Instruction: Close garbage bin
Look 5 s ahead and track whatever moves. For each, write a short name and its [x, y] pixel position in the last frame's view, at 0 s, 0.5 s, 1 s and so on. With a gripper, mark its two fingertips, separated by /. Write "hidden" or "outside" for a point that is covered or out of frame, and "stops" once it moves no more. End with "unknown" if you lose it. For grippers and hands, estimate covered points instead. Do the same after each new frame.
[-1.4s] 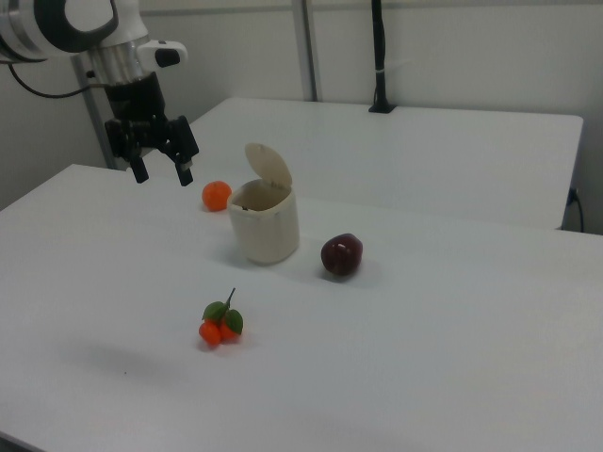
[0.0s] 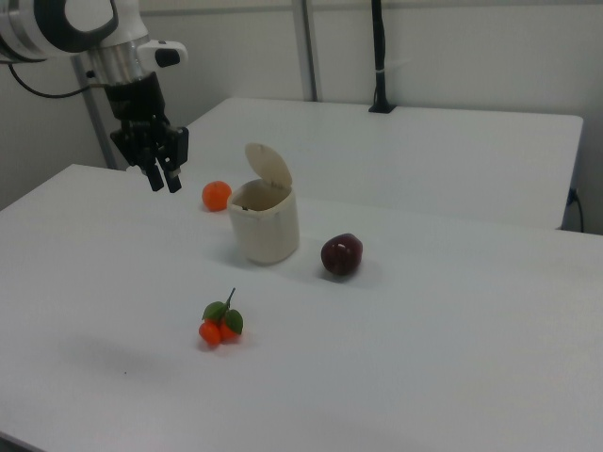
cream garbage bin lid: [269, 165] [269, 165] [269, 165] [269, 165] [269, 165] [269, 165] [269, 165] [265, 176] [262, 185] [261, 191] [261, 195]
black robot gripper: [157, 189]/[175, 191] [183, 176]/[194, 177] [208, 163]/[213, 164] [240, 136]/[243, 137] [263, 119]/[267, 120] [267, 131]/[270, 132] [270, 142]/[274, 143] [257, 165]/[261, 166] [249, 183]/[253, 184] [247, 195]/[251, 196] [246, 203]/[250, 204]

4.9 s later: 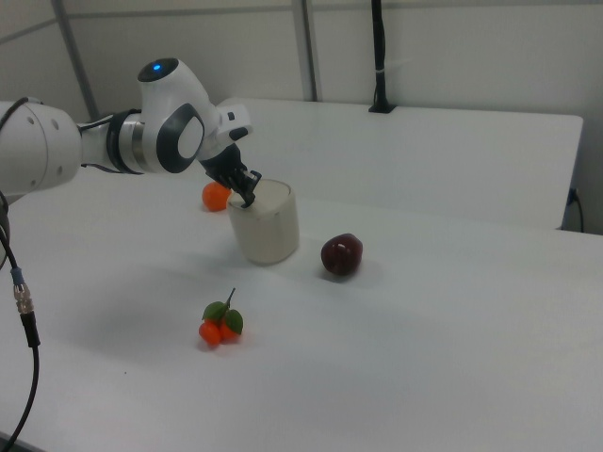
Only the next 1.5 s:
black robot gripper: [246, 203]/[250, 204] [246, 203]/[250, 204] [246, 203]/[250, 204] [221, 188]/[225, 188]

